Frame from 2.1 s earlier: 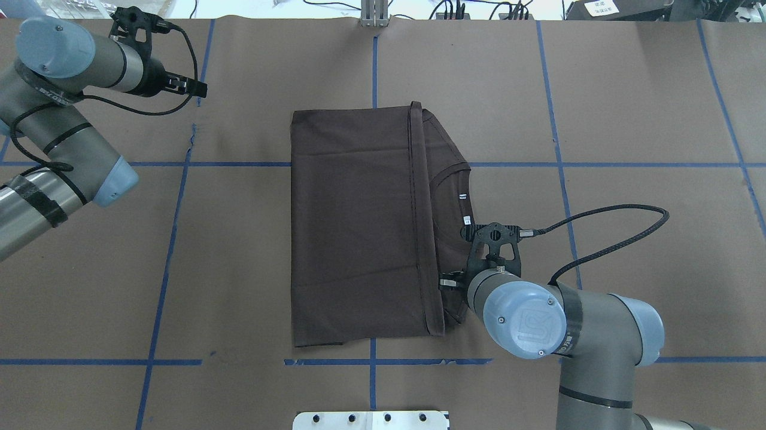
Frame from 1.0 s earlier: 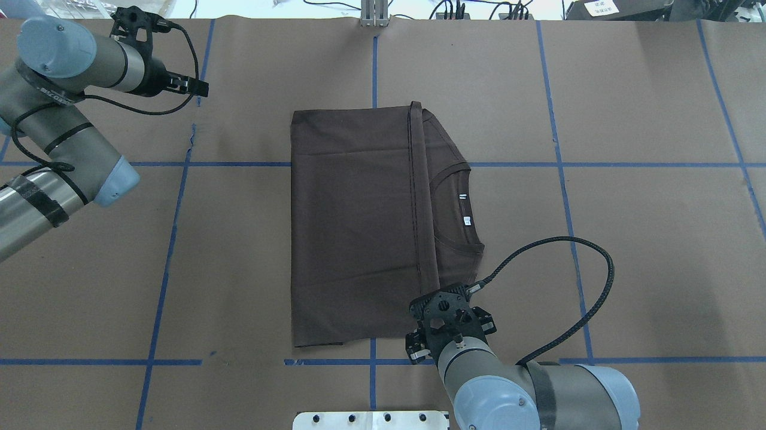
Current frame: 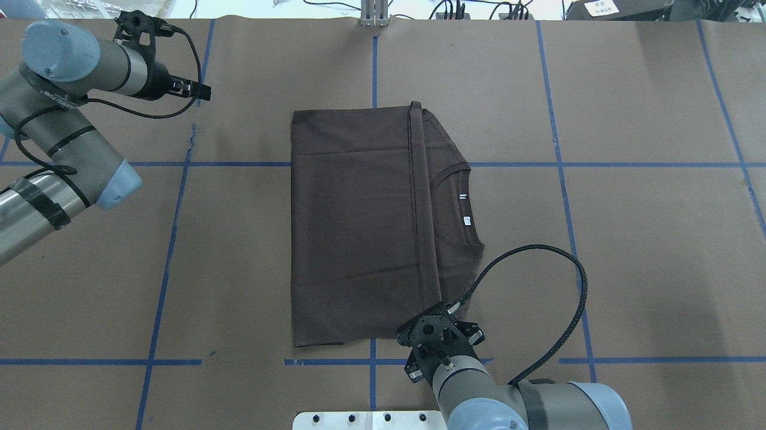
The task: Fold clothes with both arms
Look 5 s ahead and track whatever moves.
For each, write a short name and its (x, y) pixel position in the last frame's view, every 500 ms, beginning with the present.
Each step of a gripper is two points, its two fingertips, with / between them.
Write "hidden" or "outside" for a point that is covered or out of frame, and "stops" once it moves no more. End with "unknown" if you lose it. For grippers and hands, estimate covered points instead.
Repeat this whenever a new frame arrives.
robot's left gripper: (171, 88)/(210, 96) (171, 88)/(210, 97) (172, 89)/(210, 97) (173, 90)/(211, 99) (173, 90)/(211, 99) (174, 90)/(212, 98) (181, 94)/(219, 102) (189, 102)/(226, 109) stops
robot's right gripper: (426, 337)/(443, 326) (434, 331)/(434, 331) (439, 323)/(439, 322) (461, 326)/(462, 326) (466, 335)/(467, 335) (448, 336)/(473, 330) (434, 309)/(482, 298) (432, 290)/(478, 276) (440, 295)/(484, 281) (447, 296)/(490, 281) (476, 274)/(518, 257)

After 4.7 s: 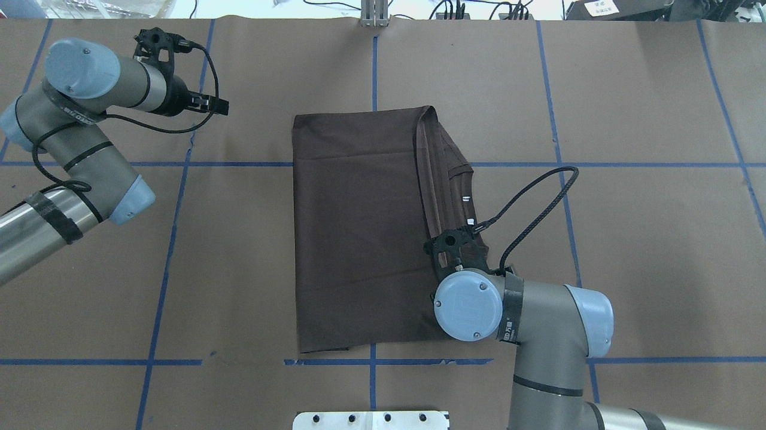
robot's left gripper: (190, 104)/(227, 111) (190, 103)/(228, 110) (218, 129)/(255, 131) (259, 234)/(297, 229) (296, 324)/(318, 314) (301, 342)/(318, 332) (299, 345)/(316, 335) (299, 352)/(317, 341) stops
robot's right gripper: (454, 291)/(497, 275) (484, 271)/(526, 254) (465, 271)/(512, 263) (456, 261)/(500, 268) stops

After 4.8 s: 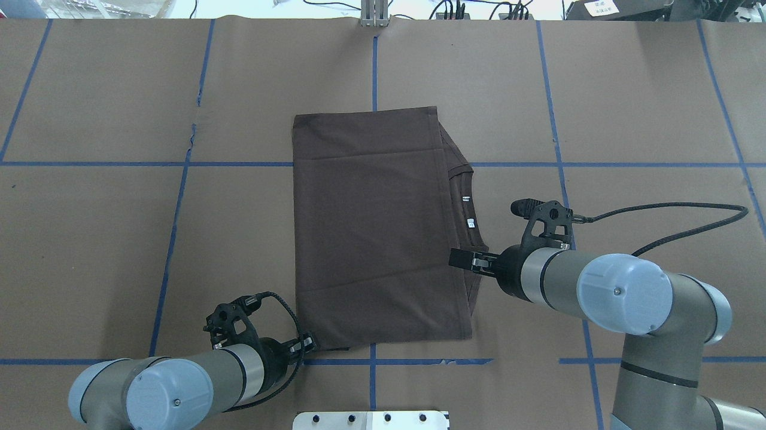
dark brown T-shirt: (382, 229) (382, 229) (382, 229) (382, 229) (382, 229) (382, 229) (382, 229) (382, 229) (382, 229) (376, 246) (370, 261)
robot's left gripper: (301, 351)/(317, 342) (307, 347)/(312, 344) (309, 344)/(310, 343) (310, 339)/(311, 339) (311, 339)/(312, 339) (312, 339)/(313, 339) (312, 339)/(313, 339) (312, 339)/(313, 339) (313, 338)/(314, 338) (306, 339)/(307, 338) (283, 354)/(284, 354)
robot's right gripper: (455, 257)/(498, 265) (455, 257)/(499, 265) (450, 263)/(490, 275) (431, 296)/(461, 310) (436, 318)/(465, 333) (443, 315)/(471, 329) (445, 315)/(473, 328) (451, 317)/(464, 324) (449, 311)/(451, 313) (444, 303)/(446, 305) (461, 322)/(463, 324)

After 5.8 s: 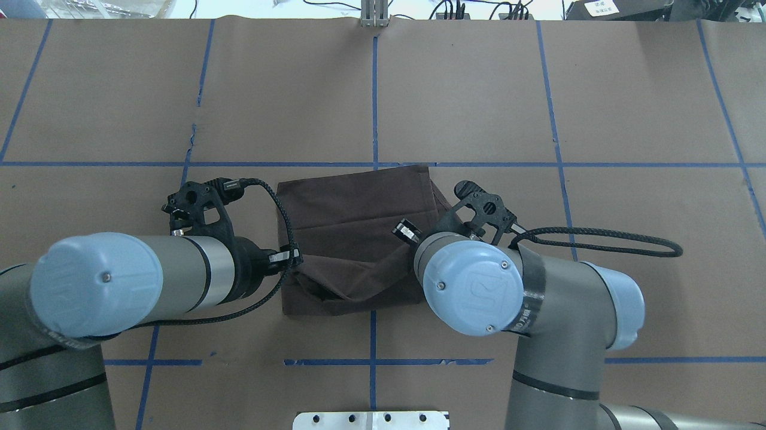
dark brown T-shirt: (370, 242) (371, 236) (370, 229) (369, 223) stops
robot's left gripper: (288, 263)/(289, 262) (285, 215)/(286, 215) (279, 187)/(280, 186) (282, 172)/(283, 172) (280, 169)/(295, 166) (258, 166)/(299, 163) (257, 167)/(298, 164) (257, 167)/(297, 165) (261, 170)/(301, 166) (281, 176)/(322, 172) (280, 181)/(320, 179)
robot's right gripper: (424, 245)/(426, 247) (413, 208)/(415, 209) (417, 199)/(419, 200) (421, 195)/(423, 196) (418, 194)/(429, 200) (380, 191)/(421, 207) (386, 204)/(428, 211) (419, 173)/(460, 175) (448, 140)/(489, 143) (438, 126)/(481, 130) (438, 125)/(481, 130)

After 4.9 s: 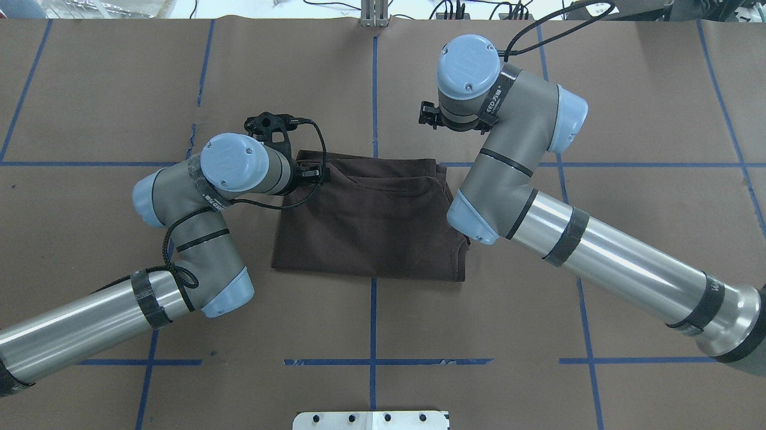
robot's left gripper: (281, 182)/(321, 179) (268, 163)/(308, 161) (245, 140)/(285, 139) (249, 132)/(290, 132) (201, 134)/(248, 140) (57, 114)/(109, 133) outside outside outside outside outside
robot's right gripper: (438, 125)/(481, 130) (438, 125)/(481, 130) (437, 126)/(480, 130) (431, 129)/(475, 134) (504, 125)/(552, 123) (648, 125)/(703, 113) outside outside outside stops

